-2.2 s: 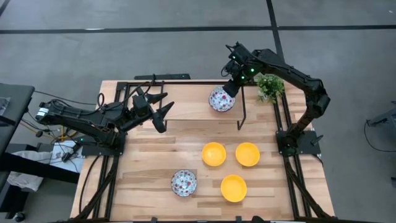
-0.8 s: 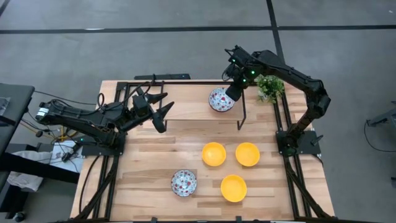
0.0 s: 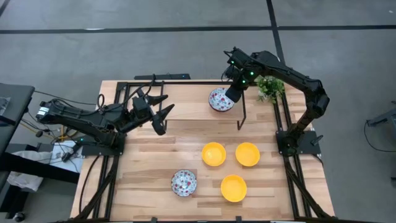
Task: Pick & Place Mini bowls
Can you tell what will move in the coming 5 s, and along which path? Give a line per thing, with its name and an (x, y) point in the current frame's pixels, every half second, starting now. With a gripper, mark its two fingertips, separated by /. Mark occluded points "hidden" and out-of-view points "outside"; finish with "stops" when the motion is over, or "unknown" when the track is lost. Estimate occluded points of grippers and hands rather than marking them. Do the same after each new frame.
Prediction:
red bowl with floral interior: (184, 183) (184, 183) (184, 183) (184, 183) (184, 183) (183, 183) (182, 184) (180, 185) (179, 185) (184, 148) (185, 111)
robot's left gripper: (169, 95)/(174, 104) (170, 101)/(174, 111) (171, 133)/(173, 141) (178, 158)/(180, 166) (175, 169)/(178, 176) (171, 169)/(175, 174) (171, 173)/(176, 178) (172, 178)/(176, 181) (174, 180)/(174, 180) (180, 142)/(180, 142) (180, 98)/(181, 98)
robot's right gripper: (231, 94)/(231, 94) (236, 88)/(236, 88) (251, 105)/(251, 105) (251, 121)/(251, 121) (243, 130)/(243, 130) (243, 133)/(243, 133) (243, 133)/(243, 133) (243, 133)/(243, 133) (243, 133)/(243, 133) (246, 132)/(246, 132) (231, 119)/(231, 118)

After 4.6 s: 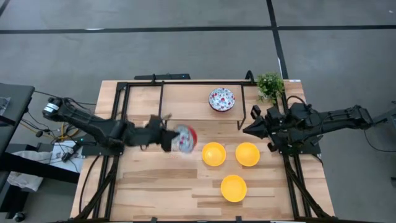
red bowl with floral interior: (184, 139) (186, 105) (193, 85) (198, 80) (199, 79) (201, 79) (201, 78) (202, 78) (203, 79) (202, 83) (208, 83)
robot's left gripper: (180, 132)/(180, 132) (179, 92)/(179, 92) (185, 76)/(185, 76) (189, 73)/(189, 73) (189, 72)/(189, 72) (191, 73)/(191, 74) (192, 76)/(192, 76) (192, 76)/(192, 76) (192, 76)/(195, 80) (181, 73)/(185, 79) (176, 78)/(181, 84)
robot's right gripper: (243, 131)/(243, 131) (227, 114)/(228, 113) (210, 96)/(212, 91) (209, 84)/(212, 80) (208, 80)/(211, 77) (211, 78)/(214, 76) (213, 75)/(214, 74) (213, 75)/(214, 75) (215, 75)/(215, 75) (213, 76)/(213, 76) (219, 74)/(219, 74)

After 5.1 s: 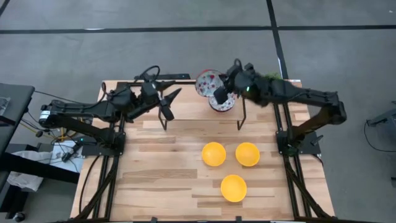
red bowl with floral interior: (210, 84) (215, 88) (220, 92) (223, 95) (222, 96) stops
robot's left gripper: (177, 81)/(181, 88) (180, 93)/(183, 101) (181, 100)/(184, 108) (182, 105)/(185, 112) stops
robot's right gripper: (220, 75)/(220, 75) (227, 83)/(227, 83) (229, 90)/(229, 90) (231, 88)/(231, 88) (229, 91)/(229, 91) (229, 93)/(229, 93) (229, 94)/(229, 93) (228, 94)/(230, 93) (228, 94)/(230, 92) (229, 91)/(231, 88) (230, 88)/(230, 88)

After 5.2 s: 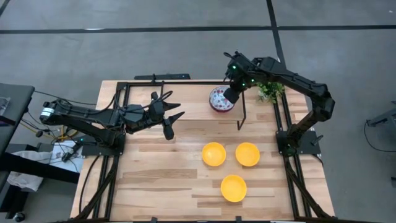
robot's right gripper: (231, 90)/(231, 90) (230, 89)/(230, 89) (232, 89)/(232, 89) (231, 92)/(231, 92) (232, 91)/(232, 91) (234, 91)/(234, 91) (234, 92)/(234, 92) (233, 92)/(233, 92) (232, 92)/(232, 92) (218, 95)/(218, 95) (209, 97)/(209, 97)

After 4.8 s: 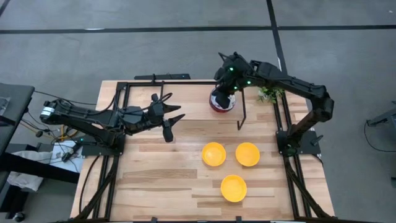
robot's left gripper: (182, 107)/(185, 114) (182, 107)/(185, 114) (182, 107)/(185, 114) (182, 106)/(185, 113) (182, 106)/(185, 113) (182, 106)/(185, 114) (182, 113)/(185, 120) (181, 125)/(183, 132) (180, 132)/(182, 139) stops
robot's right gripper: (212, 95)/(212, 95) (208, 98)/(208, 98) (208, 94)/(208, 94) (233, 97)/(233, 97) (235, 101)/(235, 101) (249, 119)/(249, 119) (263, 145)/(263, 145) (262, 153)/(266, 150) (258, 154)/(262, 151) (257, 154)/(262, 152) (256, 154)/(258, 152)

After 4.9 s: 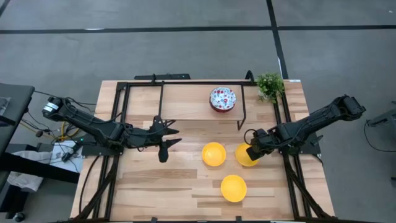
yellow bowl: (247, 154) (247, 157) (241, 155) (233, 156) (223, 148) (210, 121) (201, 107) (193, 97) (185, 87) stops
robot's left gripper: (180, 132)/(182, 139) (180, 132)/(182, 139) (181, 132)/(183, 138) (182, 122)/(183, 130) (181, 114)/(182, 122) (180, 113)/(182, 120) (176, 105)/(180, 110) (171, 96)/(177, 101) (167, 91)/(174, 96) (170, 90)/(176, 94) (172, 90)/(172, 90)
robot's right gripper: (256, 154)/(259, 153) (257, 153)/(257, 153) (247, 149)/(247, 149) (241, 151)/(241, 151) (231, 143)/(231, 143) (223, 110)/(223, 110) (206, 89)/(206, 89) (199, 82)/(199, 82) (199, 82)/(199, 82) (196, 85)/(196, 85) (196, 85)/(196, 85)

